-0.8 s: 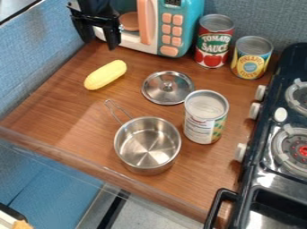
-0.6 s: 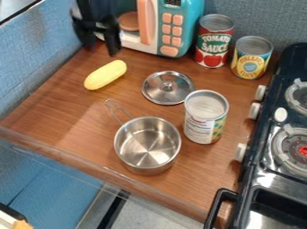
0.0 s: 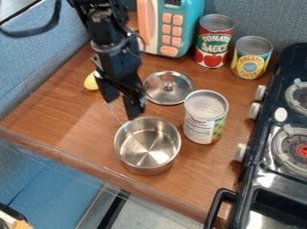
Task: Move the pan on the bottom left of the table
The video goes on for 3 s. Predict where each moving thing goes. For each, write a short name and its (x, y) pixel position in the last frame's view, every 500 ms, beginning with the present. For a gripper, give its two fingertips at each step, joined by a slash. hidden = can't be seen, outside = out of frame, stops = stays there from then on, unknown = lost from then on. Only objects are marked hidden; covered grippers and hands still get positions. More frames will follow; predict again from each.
silver pan: (146, 143) (146, 143) (143, 142) (140, 141) (126, 132) (108, 121) (91, 109)
black robot gripper: (110, 100)/(133, 119) (130, 139)/(152, 165) (142, 151)/(156, 168) (153, 163)/(159, 170) (142, 153)/(148, 159) (127, 139)/(132, 144) (111, 124)/(116, 129)

